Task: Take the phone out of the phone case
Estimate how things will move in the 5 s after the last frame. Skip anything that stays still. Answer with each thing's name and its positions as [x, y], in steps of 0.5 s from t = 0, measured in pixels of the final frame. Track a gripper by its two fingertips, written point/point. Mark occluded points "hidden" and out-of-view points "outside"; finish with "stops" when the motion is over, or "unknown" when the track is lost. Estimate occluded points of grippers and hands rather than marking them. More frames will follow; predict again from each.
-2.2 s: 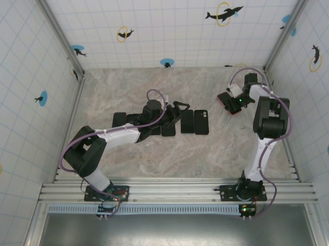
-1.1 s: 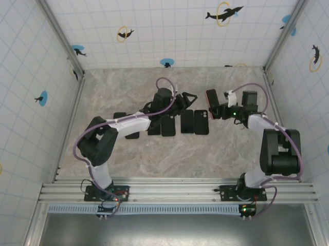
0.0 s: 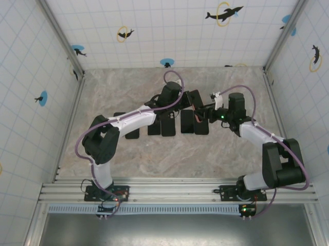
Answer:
black smartphone: [198, 106] [190, 99] [187, 94] [186, 91] [185, 88] [185, 88] [185, 88] [186, 88] [183, 93] [180, 97] [177, 102]
pink phone case: [197, 106] [190, 99] [187, 94] [186, 91] [185, 88] [185, 88] [185, 88] [186, 88] [183, 93] [180, 97] [177, 102]
robot's left gripper: [195, 99]/[196, 98] [189, 94]/[190, 94] [177, 87]/[178, 86] [177, 82]/[177, 81] [178, 83]/[178, 82] [178, 83]/[178, 82] [178, 82]/[178, 81] [180, 83]/[180, 82] [185, 86]/[185, 85] [180, 84]/[181, 84] [175, 93]/[175, 94]
robot's right gripper: [194, 111]/[202, 107] [197, 112]/[207, 107] [195, 110]/[201, 111] [192, 107]/[193, 108] [190, 104]/[190, 104] [188, 103]/[188, 103] [188, 104]/[188, 104] [189, 105]/[190, 105] [193, 104]/[194, 104] [193, 111]/[197, 107] [189, 124]/[191, 116]

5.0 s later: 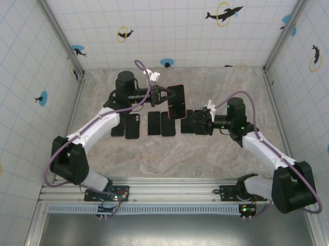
black smartphone: [177, 102] [175, 106] [175, 107] [174, 108] [173, 106] [175, 105] [177, 105] [176, 95] [177, 94] [179, 94] [183, 92]
pink phone case: [177, 102] [175, 106] [175, 107] [174, 108] [173, 106] [175, 105] [177, 105] [176, 95] [177, 95] [179, 94] [183, 93]
robot's left gripper: [175, 93]/[175, 94] [174, 97]/[174, 98] [174, 99]/[174, 99] [174, 99]/[174, 100] [173, 98]/[173, 99] [174, 95]/[174, 96] [176, 94]/[176, 95] [172, 85]/[172, 85] [171, 81]/[172, 81] [172, 83]/[173, 81] [172, 88]/[173, 82]
robot's right gripper: [188, 124]/[191, 117] [181, 127]/[181, 122] [180, 127]/[180, 123] [180, 126]/[179, 124] [179, 124]/[180, 122] [179, 120]/[180, 117] [180, 116]/[181, 111] [183, 105]/[185, 104] [183, 101]/[182, 102] [184, 102]/[184, 102] [188, 102]/[188, 102]

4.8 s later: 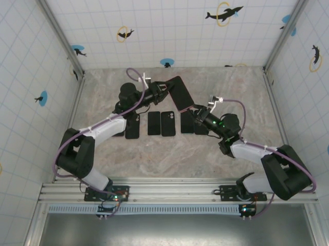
black smartphone: [180, 94] [187, 90] [192, 87] [192, 87] [193, 86] [194, 84] [196, 83] [197, 82] [199, 80] [198, 82] [205, 95]
pink phone case: [180, 94] [187, 91] [193, 88] [193, 87] [194, 86] [195, 85] [196, 84] [197, 83] [199, 81] [206, 80] [231, 86]
robot's left gripper: [173, 87]/[173, 84] [172, 90]/[173, 83] [181, 101]/[182, 94] [189, 103]/[189, 97] [190, 103]/[190, 97] [190, 99]/[189, 93] [192, 91]/[192, 90] [192, 92]/[192, 91] [196, 88]/[196, 87] [195, 90]/[195, 89] [201, 102]/[201, 101]
robot's right gripper: [186, 104]/[185, 104] [191, 100]/[191, 101] [195, 97]/[195, 97] [194, 97]/[194, 98] [194, 97]/[194, 97] [195, 96]/[195, 96] [195, 96]/[196, 96] [195, 97]/[196, 97] [191, 94]/[192, 94] [205, 92]/[206, 92] [231, 96]/[232, 97]

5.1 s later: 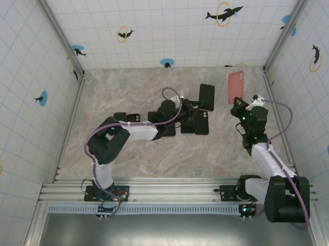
black smartphone: [207, 97] [215, 108] [219, 113] [223, 118] [223, 119] stops
pink phone case: [236, 88] [246, 94] [246, 97] [245, 99] [245, 99] [245, 99] [242, 105] [240, 116] [236, 120] stops
robot's left gripper: [204, 104]/[204, 103] [213, 114]/[213, 113] [221, 121]/[221, 120] [221, 124]/[222, 122] [221, 127]/[223, 123] [218, 129]/[221, 124] [216, 130]/[220, 125] [218, 117]/[223, 111] [212, 115]/[218, 109] stops
robot's right gripper: [235, 98]/[236, 98] [246, 104]/[247, 104] [246, 107]/[246, 108] [245, 108]/[246, 109] [245, 108]/[245, 109] [244, 109]/[245, 109] [243, 112]/[244, 113] [240, 123]/[241, 124] [237, 127]/[238, 128] stops

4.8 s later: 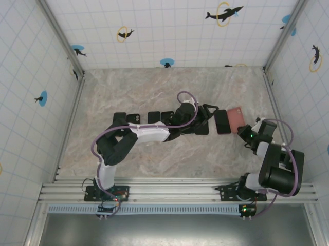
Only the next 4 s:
robot's left gripper: [212, 115]/[218, 109] [212, 115]/[218, 109] [212, 115]/[218, 110] [211, 114]/[217, 108] [198, 110]/[209, 105] [164, 104]/[180, 106] [118, 122]/[135, 123] [103, 126]/[120, 123] [100, 125]/[116, 121]
robot's right gripper: [238, 127]/[239, 128] [237, 127]/[239, 129] [238, 125]/[243, 130] [239, 125]/[246, 129] [229, 117]/[239, 121] [213, 113]/[228, 113] [228, 123]/[245, 125] [234, 125]/[251, 129] [230, 125]/[247, 128]

